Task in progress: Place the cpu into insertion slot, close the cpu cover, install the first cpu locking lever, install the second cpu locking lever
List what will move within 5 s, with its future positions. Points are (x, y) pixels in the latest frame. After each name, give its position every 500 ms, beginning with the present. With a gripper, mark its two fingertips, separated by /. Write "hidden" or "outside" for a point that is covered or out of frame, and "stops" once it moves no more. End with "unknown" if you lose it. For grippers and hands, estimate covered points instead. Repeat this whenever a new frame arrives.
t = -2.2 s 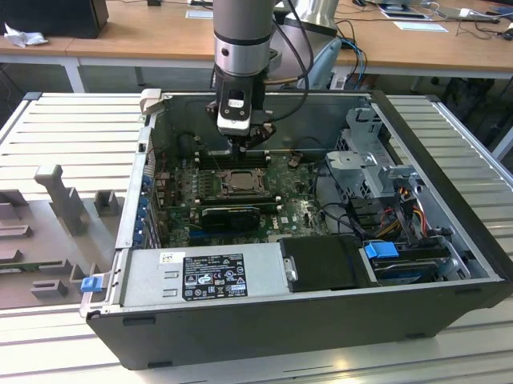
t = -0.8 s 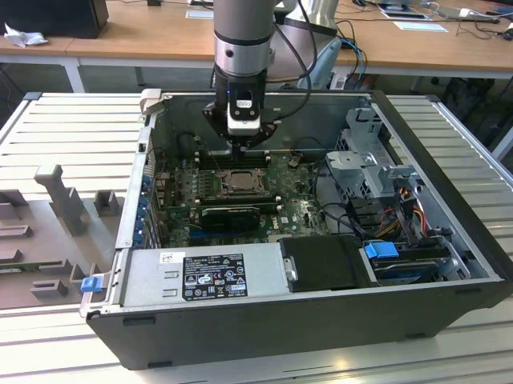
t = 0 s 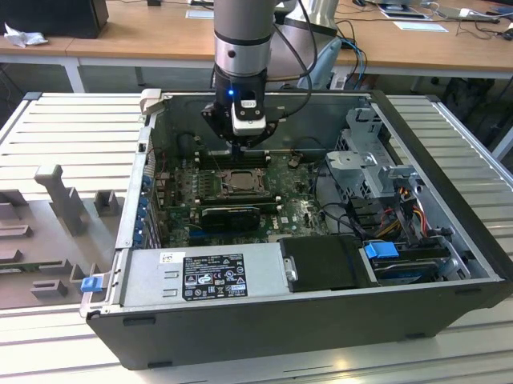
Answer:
gripper: (238, 159)/(237, 159) (237, 159)/(237, 159) (237, 159)/(237, 159) (237, 159)/(237, 159) (237, 159)/(236, 159) (237, 159)/(236, 159) (236, 159)/(236, 159) (236, 159)/(235, 159) (231, 159)/(231, 159) (226, 160)/(225, 160) (218, 159)/(218, 159)

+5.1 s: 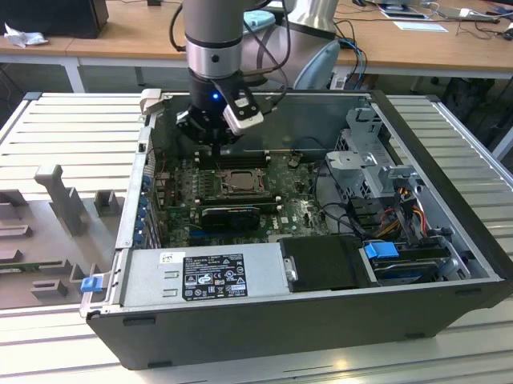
first metal CPU locking lever: (214, 160) (214, 160) (214, 160) (214, 160) (220, 159) (225, 159) (231, 161) (236, 163) stops
gripper: (216, 159)/(215, 160) (204, 159)/(204, 159) (201, 155)/(201, 155) (203, 152)/(203, 152) (214, 152)/(213, 152) (229, 152)/(229, 152) (234, 150)/(233, 150) (236, 155)/(236, 155) (239, 156)/(239, 156) (242, 158)/(242, 158) (245, 160)/(244, 160)

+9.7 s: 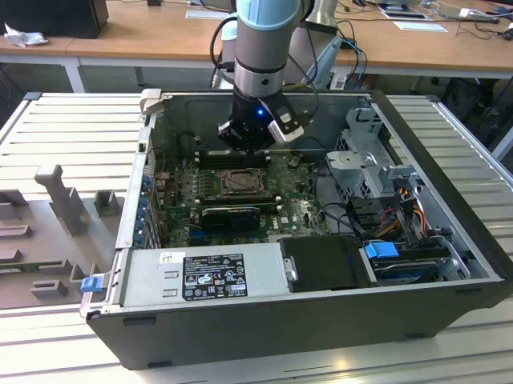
gripper: (248, 163)/(248, 163) (249, 164)/(248, 164) (250, 154)/(249, 154) (251, 160)/(250, 160) (252, 172)/(251, 172) (253, 179)/(252, 179) (249, 185)/(248, 185) (233, 186)/(233, 186) (230, 193)/(230, 193) (225, 194)/(225, 194) (223, 195)/(222, 195)

